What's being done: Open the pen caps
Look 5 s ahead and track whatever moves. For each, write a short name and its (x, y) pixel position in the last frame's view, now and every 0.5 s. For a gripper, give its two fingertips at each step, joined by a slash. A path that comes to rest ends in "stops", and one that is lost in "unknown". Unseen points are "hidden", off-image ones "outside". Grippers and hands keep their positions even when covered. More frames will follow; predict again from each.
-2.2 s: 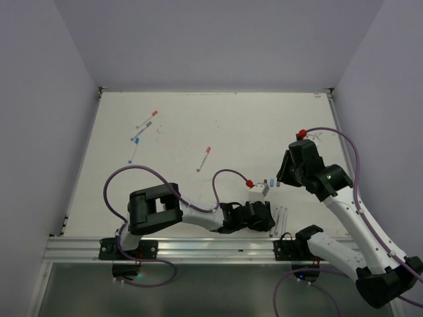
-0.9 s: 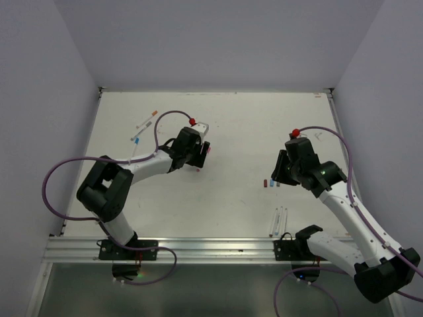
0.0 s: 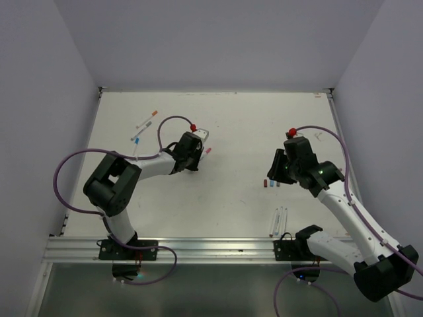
white pen body with pink tip: (202, 160) (211, 161) (217, 165) (220, 175) (220, 176) (220, 176) (219, 177) (216, 180) (213, 183) (210, 180) (209, 180)
pink pen cap: (209, 151) (217, 149) (224, 152) (227, 162) hidden hidden hidden (218, 168) stops
robot's left gripper: (194, 163)/(197, 164) (195, 158)/(195, 158) (215, 179)/(215, 179) (216, 183)/(216, 183) (217, 183)/(217, 183) (216, 183)/(219, 184) (221, 184)/(221, 184) (219, 189)/(219, 189) (216, 191)/(216, 191) (212, 188)/(212, 188) (209, 187)/(209, 187)
robot's right gripper: (269, 174)/(275, 175) (255, 175)/(275, 180) (242, 163)/(251, 166) (231, 159)/(237, 162) (226, 161)/(230, 163) (223, 162)/(224, 162) (220, 163)/(221, 163) (217, 165)/(218, 165) (215, 165)/(215, 166) (214, 162)/(214, 162) (214, 162)/(214, 162)

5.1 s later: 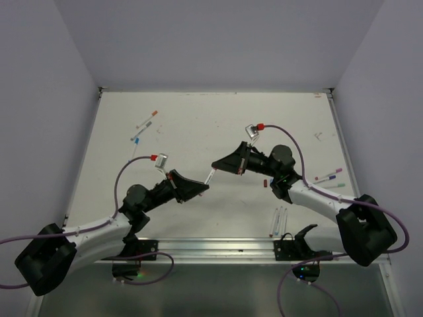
white pen body with pink tip: (209, 180) (218, 195) (213, 197) (221, 212) (229, 215) (231, 215) (235, 214) (255, 218) (267, 221) stops
pink pen cap: (215, 166) (242, 133) (243, 149) (254, 169) (258, 178) (260, 182) stops
robot's left gripper: (209, 187)/(209, 187) (215, 199)/(216, 200) (211, 201)/(211, 201) (219, 215)/(220, 215) (227, 219)/(227, 219) (229, 219)/(229, 220) (232, 219)/(233, 220) (254, 221)/(255, 221) (261, 221)/(267, 222) (248, 216)/(260, 218) (241, 209)/(253, 213)
robot's right gripper: (214, 162)/(214, 162) (241, 129)/(242, 130) (241, 143)/(242, 144) (255, 170)/(257, 171) (259, 177)/(260, 177) (259, 181)/(262, 181) (257, 182)/(263, 182) (268, 161)/(277, 163) (274, 171)/(283, 174) (275, 173)/(285, 177) (311, 165)/(319, 172)

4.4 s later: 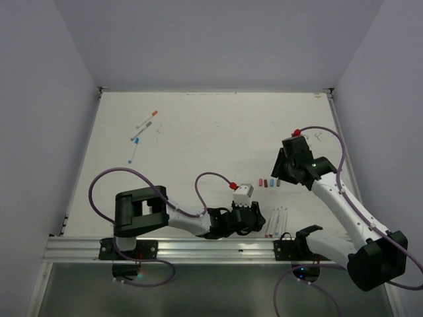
white pen body with magenta tip: hidden hidden hidden (327, 174) (327, 174) (327, 174) (308, 171) (274, 167) (240, 163) (233, 166) (229, 170)
magenta pen cap: hidden hidden hidden hidden hidden hidden hidden hidden (237, 149) (233, 152) (230, 155)
robot's left gripper: (253, 218)/(264, 219) (242, 210)/(254, 214) (235, 210)/(248, 215) (236, 210)/(249, 216) (237, 209)/(250, 215) (236, 209)/(248, 215) (234, 210)/(246, 216) (228, 187)/(238, 191) (224, 183)/(233, 187) (222, 184)/(231, 187) (223, 180)/(232, 182)
robot's right gripper: (274, 174)/(283, 177) (303, 166)/(311, 172) (327, 166)/(332, 172) (330, 167)/(334, 172) (332, 168)/(336, 173) (331, 170)/(334, 174) (331, 169)/(332, 170) (298, 127)/(299, 129) (239, 154)/(240, 155) (223, 163)/(225, 163) (224, 166)/(226, 167)

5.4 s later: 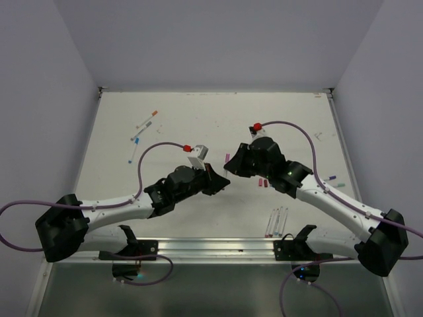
white pen body with magenta tip: (226, 172) (224, 174) (225, 181) (223, 191) (219, 200) (228, 208) (228, 209) (233, 211) (246, 214) (260, 219) (266, 223)
magenta pen cap: (227, 158) (225, 158) hidden (241, 159) (248, 167) (252, 178) (255, 182) (256, 185) stops
robot's left gripper: (228, 181)/(229, 181) (226, 184)/(226, 184) (226, 185)/(227, 185) (229, 199)/(229, 199) (222, 210)/(222, 210) (229, 216)/(230, 216) (229, 217)/(230, 217) (231, 219)/(232, 219) (247, 220)/(247, 220) (257, 224)/(260, 225) (256, 225)/(262, 227)
robot's right gripper: (226, 166)/(227, 166) (221, 160)/(225, 160) (221, 159)/(223, 159) (234, 152)/(235, 152) (244, 168)/(246, 168) (251, 177)/(253, 177) (255, 180)/(257, 181) (254, 182)/(258, 183) (256, 172)/(262, 173) (278, 172)/(284, 175) (290, 173)/(297, 177)

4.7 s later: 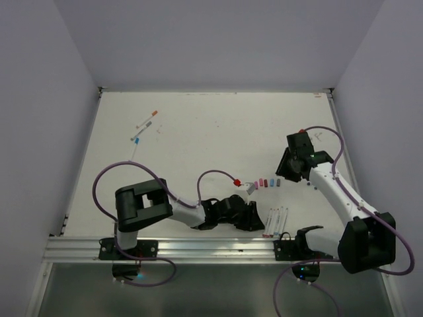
white pen body with dark blue tip: (321, 181) (321, 181) (321, 181) (321, 181) (321, 181) (320, 181) (321, 181) (297, 165) (253, 161) (236, 174) (231, 173)
dark blue pen cap: hidden hidden hidden hidden (332, 178) (332, 178) hidden hidden (256, 146) (237, 160) (234, 159)
robot's left gripper: (258, 225)/(264, 227) (248, 222)/(255, 225) (243, 215)/(251, 218) (242, 217)/(250, 221) (242, 217)/(250, 221) (241, 217)/(249, 220) (241, 216)/(249, 219) (236, 202)/(244, 205) (237, 186)/(244, 191) (232, 183)/(241, 188) (233, 184)/(234, 184)
robot's right gripper: (279, 174)/(285, 177) (311, 176)/(316, 181) (327, 179)/(331, 184) (329, 178)/(333, 182) (330, 175)/(333, 180) (328, 177)/(332, 181) (330, 177)/(331, 179) (300, 140)/(301, 141) (248, 155)/(250, 156) (235, 163)/(237, 163) (231, 162)/(232, 163)

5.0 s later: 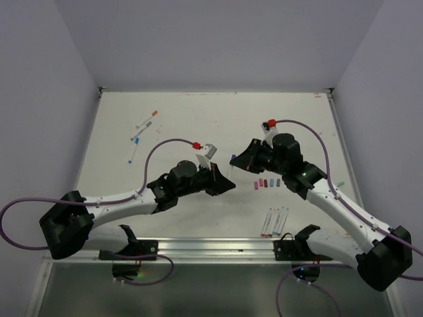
white pen body with dark blue tip: (231, 173) (227, 176) (223, 177) (223, 195) (227, 203) (234, 213) (240, 213) (245, 213) (255, 215) (262, 224) (262, 224)
dark blue pen cap: (233, 158) (230, 162) (225, 162) (231, 148) (243, 175) (249, 182) stops
robot's left gripper: (233, 184)/(234, 184) (230, 187)/(231, 187) (231, 189)/(231, 189) (228, 206)/(229, 207) (229, 214)/(230, 214) (237, 223)/(238, 224) (242, 223)/(243, 224) (245, 224)/(246, 224) (254, 225)/(255, 225) (254, 225)/(261, 227) (245, 224)/(252, 227)
robot's right gripper: (231, 162)/(232, 162) (227, 161)/(230, 161) (224, 160)/(224, 160) (229, 146)/(229, 147) (243, 175)/(244, 175) (249, 181)/(250, 181) (250, 183)/(252, 183) (249, 182)/(254, 182) (265, 162)/(277, 164) (279, 170)/(293, 176) (307, 178)/(317, 187)

